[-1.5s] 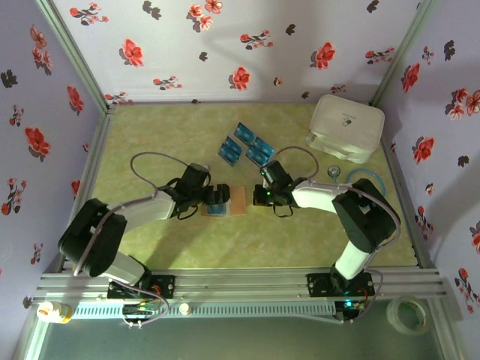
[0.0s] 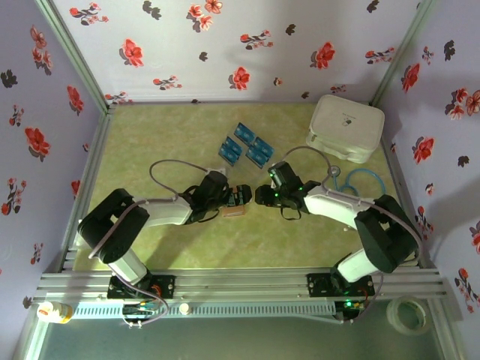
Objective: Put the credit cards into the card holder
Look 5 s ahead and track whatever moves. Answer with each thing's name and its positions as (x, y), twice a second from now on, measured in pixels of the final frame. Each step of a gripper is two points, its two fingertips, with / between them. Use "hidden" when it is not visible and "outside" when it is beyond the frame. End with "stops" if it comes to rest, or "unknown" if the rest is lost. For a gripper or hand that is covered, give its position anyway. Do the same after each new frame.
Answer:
robot's left gripper: (227, 195)/(248, 191) (214, 179)/(238, 175) (181, 173)/(205, 166) (180, 176)/(204, 170) (189, 182)/(214, 180) (198, 186)/(223, 189) (197, 189)/(221, 193) stops
robot's right gripper: (259, 197)/(269, 198) (252, 192)/(259, 192) (222, 195)/(224, 195) (232, 202)/(232, 202) (233, 204)/(233, 204) (234, 205)/(234, 205) (234, 204)/(237, 204) (240, 191)/(250, 190) (244, 193)/(249, 193) stops

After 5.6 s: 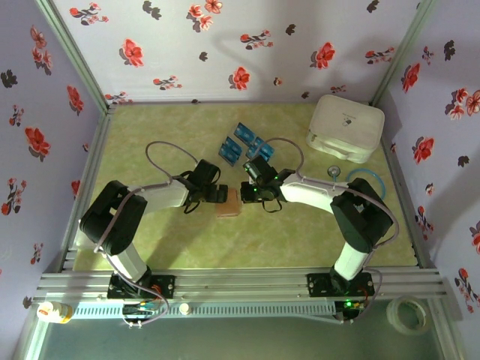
robot's left gripper: (197, 190)/(221, 193) (197, 190)/(221, 193) (197, 190)/(221, 193) (197, 190)/(221, 193) (197, 190)/(222, 193) (194, 191)/(219, 192) (190, 193)/(215, 194) (191, 194)/(216, 194) (192, 194)/(216, 194) (192, 194)/(216, 194) (186, 188)/(211, 187)
robot's right gripper: (245, 195)/(247, 195) (245, 196)/(249, 196) (247, 195)/(247, 195) (237, 195)/(237, 195) (232, 195)/(232, 195) (232, 197)/(232, 197) (232, 197)/(232, 197) (231, 199)/(231, 199) (230, 200)/(230, 200) (229, 201)/(229, 201) (221, 200)/(232, 199)

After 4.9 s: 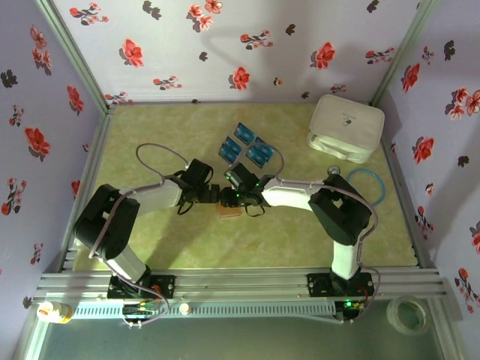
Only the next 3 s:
robot's left gripper: (188, 193)/(213, 193) (169, 150)/(195, 144) (134, 148)/(163, 144) (124, 177)/(151, 174) (129, 172)/(155, 169) (129, 171)/(155, 168) unknown
robot's right gripper: (224, 200)/(233, 200) (218, 174)/(242, 172) (296, 137)/(324, 141) (321, 161)/(347, 163) (330, 164)/(356, 170) (324, 165)/(349, 170) unknown

